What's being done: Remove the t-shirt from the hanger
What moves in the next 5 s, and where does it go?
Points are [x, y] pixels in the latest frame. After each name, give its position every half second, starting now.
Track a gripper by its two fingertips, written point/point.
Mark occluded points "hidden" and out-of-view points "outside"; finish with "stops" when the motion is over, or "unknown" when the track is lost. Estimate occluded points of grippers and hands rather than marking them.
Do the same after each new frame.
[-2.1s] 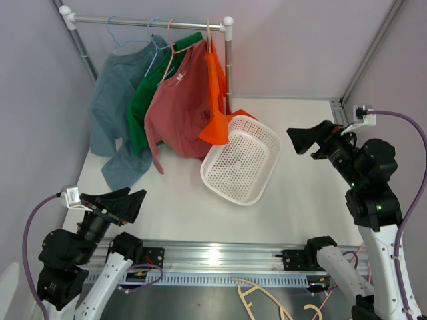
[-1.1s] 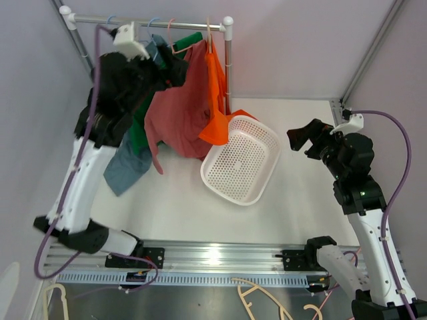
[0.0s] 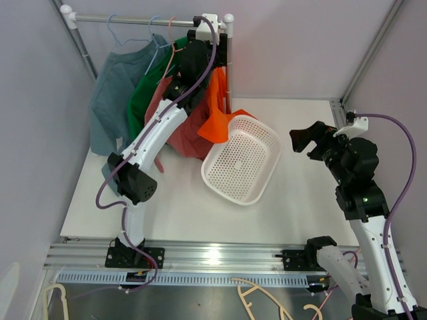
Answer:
orange t-shirt: [218, 105] [209, 102] [196, 103] [181, 123] [174, 148] [182, 145] [182, 157] [185, 167] [198, 130] [215, 98] [225, 131]
beige plastic hanger: [213, 63] [202, 60] [185, 59] [164, 80] [159, 114] [170, 112] [171, 117] [156, 140] [124, 182] [131, 197] [141, 181]
white perforated basket: [241, 160] [241, 161] [242, 162] [242, 167] [244, 171] stops
robot's left gripper: [204, 42]/[222, 44] [199, 34]/[199, 34] [188, 22]/[188, 22] [163, 47]/[163, 47] [166, 86]/[166, 86] [171, 85]/[171, 85] [170, 74]/[170, 74] [174, 111]/[174, 111] [108, 148]/[108, 148] [119, 168]/[119, 168] [137, 140]/[137, 140]
robot's right gripper: [292, 131]/[314, 136] [292, 133]/[314, 137] [280, 135]/[301, 137] [236, 149]/[255, 141] [176, 187]/[186, 162] [157, 204]/[169, 179] [159, 227]/[159, 227] [180, 219]/[180, 219] [218, 121]/[218, 121] [232, 11]/[232, 11] [249, 96]/[249, 96]

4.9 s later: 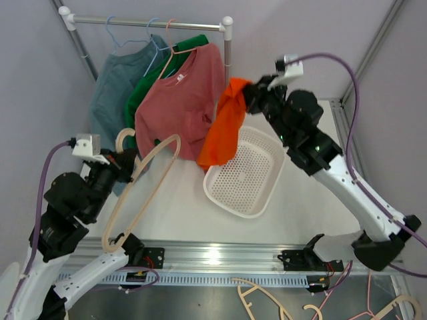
orange t-shirt: [225, 127] [223, 156] [229, 166] [228, 165] [229, 166] [235, 168] [243, 171] [246, 177] [245, 184] [243, 199] [238, 215]
beige plastic hanger: [137, 188] [164, 134] [180, 114] [185, 96] [187, 90] [194, 83] [202, 75] [203, 74] [202, 70] [205, 67] [200, 69]
white perforated basket: [244, 171] [244, 171] [244, 171] [241, 170] [243, 169] [246, 172] [250, 176] [251, 176] [249, 177] [248, 190] [240, 205]
robot's left gripper: [135, 148]/[135, 148] [161, 91]/[161, 91] [182, 74]/[182, 74] [184, 51]/[184, 51] [187, 53]/[187, 53] [192, 44]/[192, 44] [207, 36]/[207, 36] [208, 40]/[208, 40] [200, 55]/[218, 57] [166, 48]/[195, 51] [159, 56]/[185, 57]
robot's right gripper: [243, 82]/[243, 82] [236, 169]/[240, 170] [214, 142]/[239, 141] [214, 154]/[219, 153] [217, 151]/[218, 151] [228, 152]/[228, 152] [243, 157]/[243, 157] [256, 177]/[256, 177] [243, 195]/[244, 195] [239, 222]/[239, 222] [225, 239]/[248, 232]

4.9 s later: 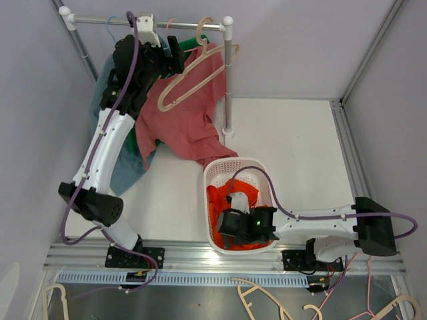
dusty pink t-shirt: [184, 111] [184, 111] [188, 112] [185, 110] [174, 124] [169, 146] [174, 155] [180, 153] [178, 151] [178, 154] [176, 156]
pink wire hanger: [176, 65] [176, 65] [177, 66] [173, 59] [150, 80] [138, 106] [147, 114] [156, 111] [150, 114] stops
robot's left gripper: [157, 53]/[183, 53] [159, 46]/[175, 46] [172, 53]/[176, 53] [171, 41]/[171, 41] [143, 68]/[143, 68] [128, 99]/[128, 99] [141, 104]/[141, 104] [148, 103]/[148, 103] [143, 109]/[143, 109] [146, 103]/[146, 103] [144, 104]/[144, 104]
robot's right gripper: [226, 241]/[247, 235] [231, 223]/[256, 218] [235, 213]/[261, 210] [236, 211]/[262, 208] [195, 208]/[215, 190] [153, 210]/[168, 186] [148, 220]/[148, 220] [143, 234]/[162, 207] [150, 197]/[173, 180] [150, 219]/[174, 198] [159, 203]/[183, 185]

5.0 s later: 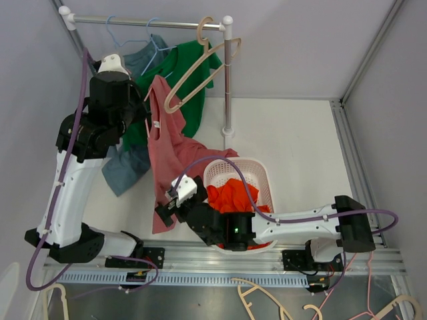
dusty pink t-shirt: [176, 156] [176, 157] [171, 180] [172, 195] [174, 173] [184, 147] [232, 173] [242, 209] [242, 213] stops
pink wire hanger: [149, 112] [150, 113] [152, 118] [144, 152] [120, 176] [109, 176] [120, 141] [138, 110] [156, 75] [179, 66] [189, 73]
robot's left gripper: [144, 104]/[144, 104] [145, 105]/[145, 105] [156, 99]/[156, 99] [147, 129]/[147, 129] [105, 167]/[105, 167] [92, 153]/[92, 153] [113, 112]/[113, 112] [132, 82]/[132, 82] [157, 50]/[157, 50] [186, 31]/[186, 31] [193, 44]/[195, 44]
robot's right gripper: [159, 201]/[183, 183] [163, 188]/[163, 188] [155, 238]/[155, 238] [169, 207]/[169, 207] [179, 150]/[179, 150] [175, 81]/[175, 81] [231, 70]/[231, 70] [239, 180]/[240, 180] [232, 203]/[256, 199] [245, 198]/[268, 195] [243, 199]/[266, 195]

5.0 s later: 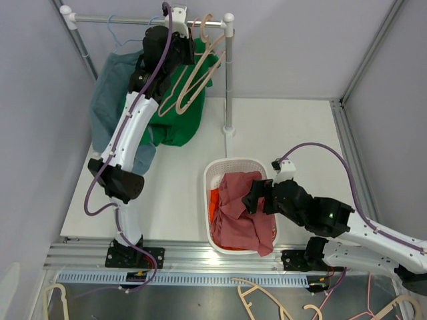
green t-shirt: [169, 97] [169, 97] [169, 97] [169, 96] [171, 92] [155, 97] [153, 129] [154, 146] [158, 177] [168, 180] [175, 175]
light blue wire hanger: [159, 64] [159, 64] [159, 64] [159, 64] [159, 57] [136, 59] [135, 92] [136, 113] [141, 127] [132, 159] [112, 193]
robot's left gripper: [193, 44]/[195, 44] [143, 37]/[166, 37] [136, 46]/[158, 44] [153, 50]/[160, 49] [156, 42]/[156, 42] [131, 37]/[131, 37] [128, 97]/[128, 97] [128, 107]/[128, 107] [141, 103]/[141, 103] [130, 132]/[130, 132] [98, 174]/[98, 174]
robot's right gripper: [243, 199]/[266, 195] [235, 200]/[258, 195] [232, 199]/[255, 194] [232, 196]/[255, 192] [231, 196]/[254, 192] [221, 194]/[241, 182] [152, 213]/[164, 185] [136, 199]/[137, 197] [138, 244]/[138, 244] [168, 193]/[168, 193] [182, 142]/[182, 142]

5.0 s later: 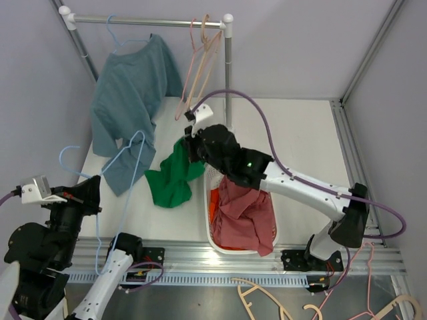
green t-shirt: [175, 175] [203, 138] [246, 174] [243, 213] stops
light blue wire hanger: [112, 193] [122, 194] [126, 183] [138, 144] [145, 100] [149, 81] [163, 65] [182, 72] [185, 68] stops
robot's left gripper: [98, 174]/[98, 174] [110, 174]/[110, 174] [117, 164]/[117, 164] [129, 115]/[129, 115] [142, 75]/[142, 75] [145, 57]/[145, 57] [162, 43]/[162, 43] [184, 53]/[185, 53] [120, 44]/[143, 41] [89, 36]/[116, 30] [94, 42]/[114, 35]
robot's right gripper: [182, 142]/[182, 142] [211, 66]/[211, 66] [237, 97]/[237, 97] [252, 203]/[252, 203] [242, 202]/[247, 202] [243, 190]/[264, 189] [252, 184]/[276, 184] [248, 186]/[272, 185] [243, 187]/[267, 184] stops

